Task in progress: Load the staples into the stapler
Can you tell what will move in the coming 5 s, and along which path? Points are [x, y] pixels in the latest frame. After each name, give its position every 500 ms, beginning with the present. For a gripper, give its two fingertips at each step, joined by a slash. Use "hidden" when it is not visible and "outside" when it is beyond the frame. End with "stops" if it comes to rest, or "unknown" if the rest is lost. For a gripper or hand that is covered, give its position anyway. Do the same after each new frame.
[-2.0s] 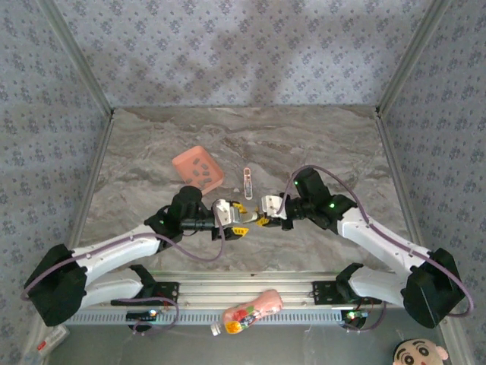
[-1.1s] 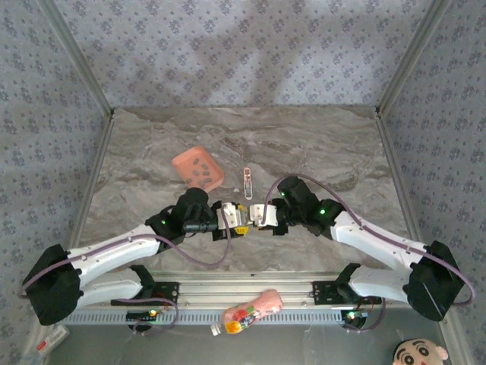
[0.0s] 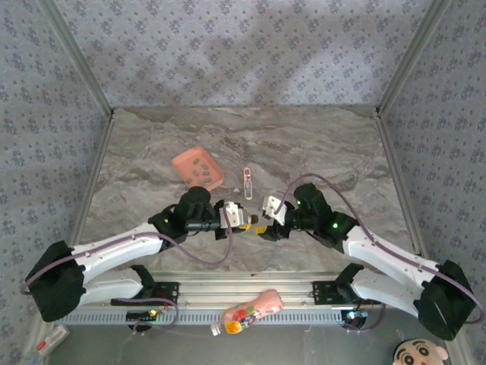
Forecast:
beige stapler: [244, 219] [244, 219] [244, 219] [244, 219] [246, 220] [246, 220] [248, 213] [248, 211] [248, 211] [250, 210] [251, 208]
robot's right gripper: [255, 228]/[259, 211] [253, 216]/[261, 210] [253, 215]/[259, 213] [255, 216]/[261, 215] [258, 216]/[265, 216] [256, 217]/[263, 218] [250, 224]/[258, 224] [256, 216]/[264, 212] [261, 219]/[267, 206] [251, 227]/[253, 209] [245, 224]/[245, 217]

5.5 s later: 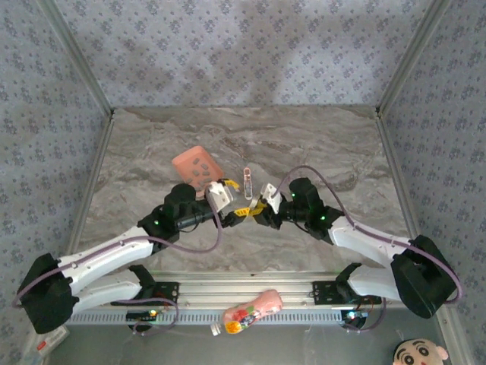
beige stapler: [252, 207] [265, 187] [267, 186] [267, 186] [267, 186] [267, 184] stops
pink tray of staples: [197, 170] [197, 170] [197, 170] [197, 170] [197, 170] [198, 171] [198, 171] [198, 172] [199, 173] [208, 184] [215, 195]
robot's left gripper: [239, 187]/[249, 207] [190, 180]/[212, 184] [185, 185]/[208, 187] [185, 185]/[208, 187] [187, 185]/[210, 188] [190, 181]/[213, 184] [193, 176]/[215, 178] [207, 175]/[225, 180] [216, 179]/[230, 186] [227, 193]/[238, 201] [229, 216]/[240, 225]
robot's right gripper: [250, 212]/[252, 207] [261, 190]/[266, 189] [265, 187]/[271, 187] [262, 184]/[271, 184] [263, 183]/[271, 184] [264, 180]/[270, 180] [263, 180]/[275, 180] [270, 180]/[284, 180] [276, 186]/[289, 186] [277, 185]/[290, 185] [270, 191]/[283, 190]

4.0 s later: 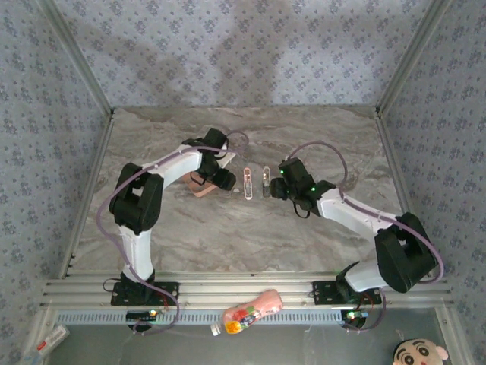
pink tray of staples: [199, 173] [208, 184] [215, 195] stops
robot's left gripper: [216, 180]/[230, 186] [227, 194]/[238, 202] [229, 216]/[240, 225] [200, 196]/[219, 202] [163, 202]/[189, 199] [147, 207]/[173, 199] [146, 207]/[171, 199] [147, 206]/[172, 198] [150, 208]/[175, 200] [153, 205]/[177, 198] [160, 202]/[184, 196]
robot's right gripper: [276, 186]/[289, 186] [277, 185]/[290, 185] [270, 191]/[283, 190] [245, 190]/[257, 187] [221, 192]/[230, 189] [211, 193]/[219, 190] [211, 194]/[218, 192] [212, 193]/[218, 191] [213, 192]/[217, 191] [217, 193]/[220, 192] [230, 186]/[233, 186]

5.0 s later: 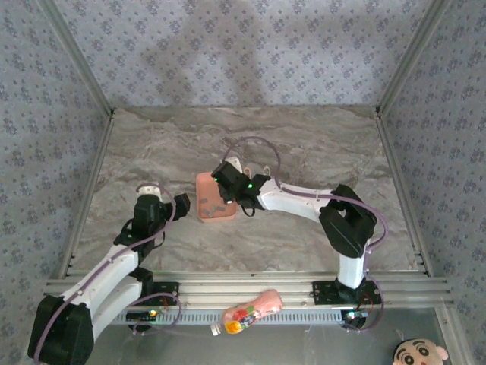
robot's right gripper: [230, 186]/[233, 185] [245, 184]/[248, 184] [248, 183]/[251, 183] [246, 183]/[249, 182] [246, 184]/[249, 183] [246, 188]/[249, 187] [246, 183]/[249, 183] [247, 184]/[249, 183] [247, 185]/[249, 185] stops

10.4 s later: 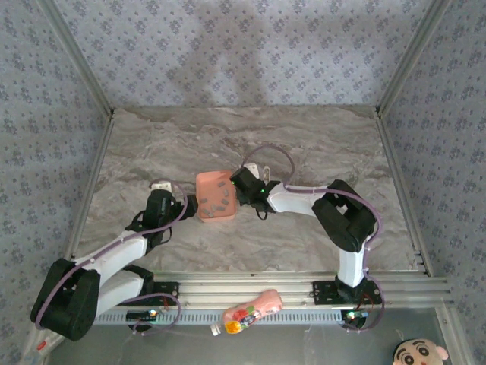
robot's left gripper: [168, 203]/[192, 198] [168, 203]/[192, 198] [185, 192]/[207, 193] [201, 193]/[221, 200] [204, 190]/[224, 197] [205, 190]/[226, 197] [206, 188]/[226, 196] [207, 189]/[227, 196] [206, 189]/[226, 196] [200, 191]/[221, 195] [190, 194]/[214, 196]
robot's right gripper: [247, 190]/[250, 190] [248, 190]/[250, 189] [262, 195]/[265, 195] [277, 221]/[280, 220] [277, 220]/[284, 220] [278, 223]/[285, 223] [277, 224]/[283, 224] [277, 225]/[282, 225] [278, 222]/[282, 222] [259, 192]/[263, 192] [247, 188]/[250, 187]

